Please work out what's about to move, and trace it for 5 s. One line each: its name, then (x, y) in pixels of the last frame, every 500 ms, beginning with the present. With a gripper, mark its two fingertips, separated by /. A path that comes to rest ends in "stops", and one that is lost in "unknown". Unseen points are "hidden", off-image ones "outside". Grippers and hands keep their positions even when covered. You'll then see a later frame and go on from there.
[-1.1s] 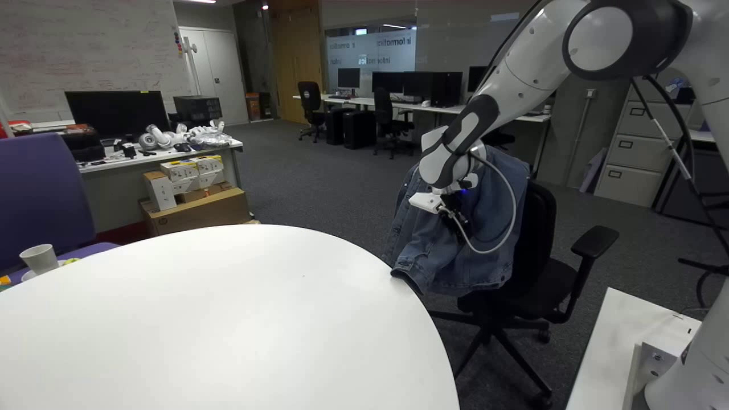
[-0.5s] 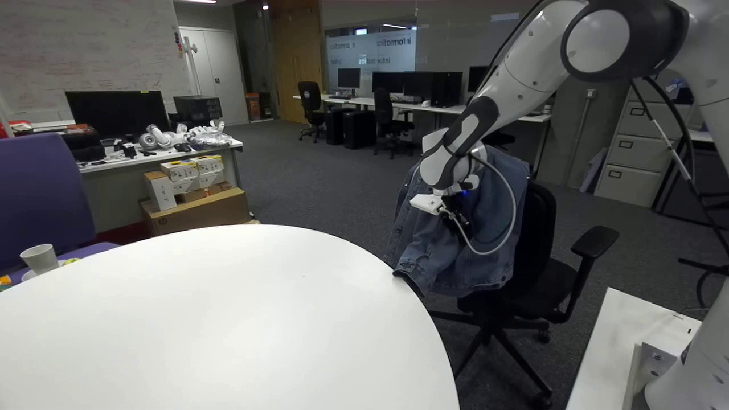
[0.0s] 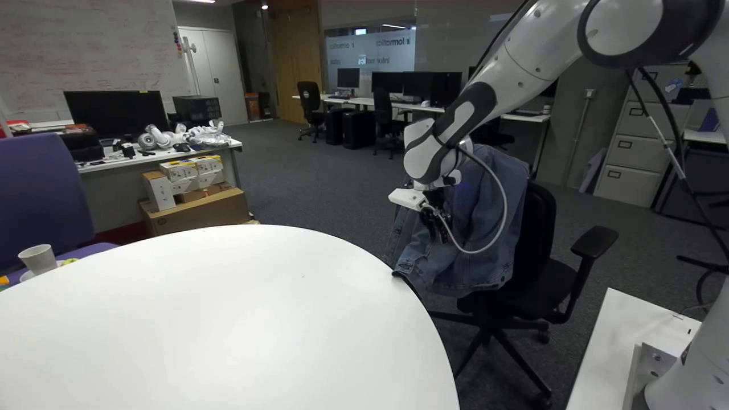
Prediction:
gripper: (443, 242)/(432, 237) (426, 240)/(403, 231) (433, 257)/(410, 249) (434, 263)/(411, 255) (426, 264)/(402, 254) (424, 266)/(401, 258) (427, 269)/(403, 260) (427, 269)/(404, 260) (441, 264)/(419, 255) (464, 259)/(445, 250) (457, 258)/(439, 248)

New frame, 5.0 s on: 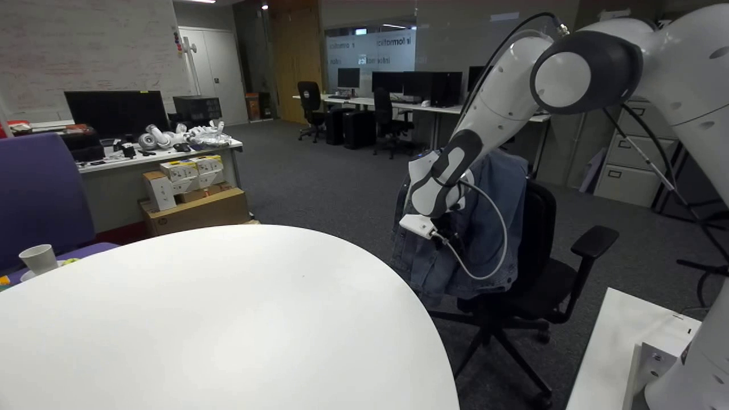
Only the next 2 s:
gripper: (457, 258)/(439, 248) (413, 232)/(392, 221) (415, 221)/(388, 209) (469, 212)/(432, 201) (481, 212)/(442, 202)

